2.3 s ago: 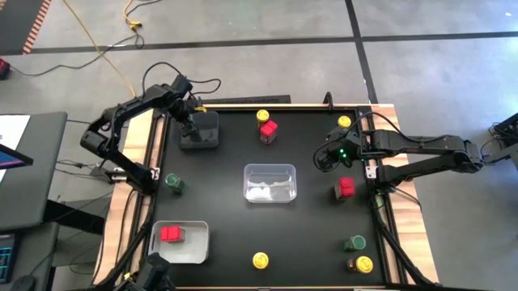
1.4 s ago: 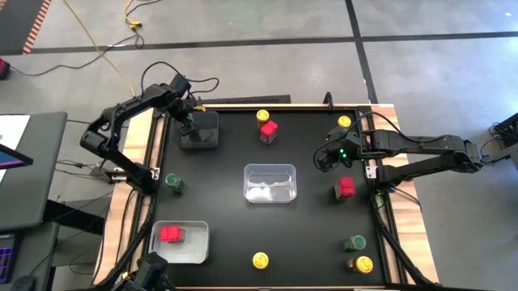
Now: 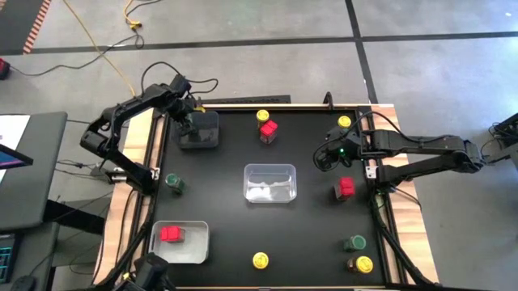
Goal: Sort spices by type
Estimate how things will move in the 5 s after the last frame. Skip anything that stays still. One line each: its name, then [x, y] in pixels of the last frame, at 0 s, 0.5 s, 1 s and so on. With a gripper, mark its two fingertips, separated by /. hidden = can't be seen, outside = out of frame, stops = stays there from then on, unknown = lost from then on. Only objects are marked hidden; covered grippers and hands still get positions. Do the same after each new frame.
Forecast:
robot's left gripper: [184, 116]/[188, 126] [182, 116]/[186, 126] [177, 113]/[182, 122] [186, 118]/[193, 126] [214, 136]/[220, 146] [219, 151]/[224, 164] stops
robot's right gripper: [321, 152]/[322, 151] [321, 152]/[322, 151] [321, 152]/[322, 151] [321, 152]/[322, 151] [321, 152]/[322, 151] [317, 150]/[320, 146] [314, 154]/[326, 143] [325, 155]/[340, 147] [332, 181]/[350, 174] [345, 231]/[365, 227] [354, 259]/[374, 252]

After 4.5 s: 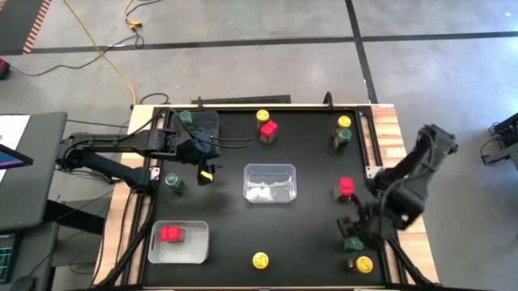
yellow-capped spice jar: [360, 264] [360, 264] [360, 264] [360, 264] [360, 264] [359, 264] [350, 265] [323, 239] [282, 194] [282, 186] [282, 179]
robot's right gripper: [345, 231]/[365, 227] [354, 259]/[374, 252] [357, 268]/[377, 261] [358, 270]/[378, 263] [357, 272]/[375, 265] [358, 271]/[372, 266] [349, 276]/[362, 271] [327, 247]/[341, 240] [277, 189]/[289, 183] [275, 183]/[287, 178] [281, 181]/[293, 176]

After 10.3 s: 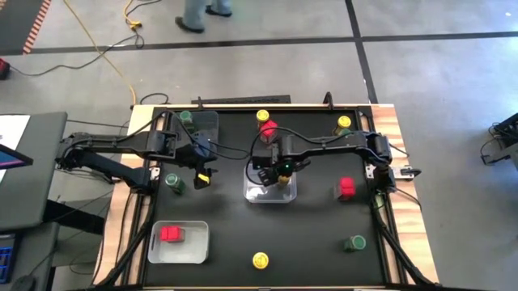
robot's left gripper: [216, 157]/[218, 170] [216, 157]/[218, 170] [216, 157]/[218, 170] [218, 156]/[219, 170] [219, 162]/[221, 176] [239, 179]/[241, 193] [260, 200]/[263, 216] [274, 207]/[278, 222] [270, 195]/[277, 218] [271, 195]/[276, 218] [271, 215]/[276, 239]
robot's right gripper: [274, 180]/[290, 173] [273, 178]/[289, 171] [276, 176]/[292, 169] [278, 176]/[294, 168] [303, 208]/[316, 195] [322, 214]/[333, 201] [319, 215]/[323, 199] [320, 216]/[323, 200] [319, 215]/[324, 200] [320, 215]/[324, 199] [325, 212]/[328, 196]

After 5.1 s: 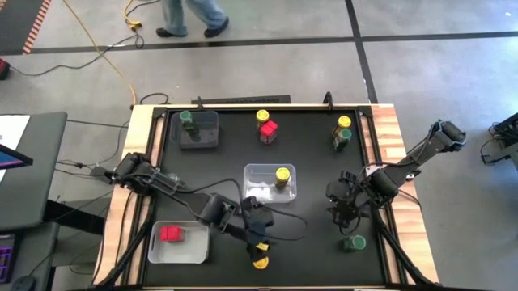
yellow-capped spice jar: [261, 260] [261, 260] hidden hidden hidden hidden [267, 247] [266, 212] [265, 187] [267, 182] [268, 179]
robot's left gripper: [270, 220]/[275, 244] [274, 234]/[278, 260] [266, 246]/[270, 272] [262, 249]/[266, 274] [257, 245]/[261, 269] [258, 246]/[262, 265] [264, 240]/[268, 254] [264, 187]/[266, 201] [263, 173]/[262, 185] [265, 172]/[265, 184] [268, 169]/[268, 181]
robot's right gripper: [327, 211]/[331, 194] [327, 210]/[332, 194] [328, 210]/[332, 194] [327, 210]/[332, 194] [327, 210]/[332, 194] [327, 210]/[332, 194] [327, 210]/[332, 194] [326, 211]/[331, 195] [324, 206]/[333, 192] [321, 200]/[331, 188] [322, 200]/[331, 188]

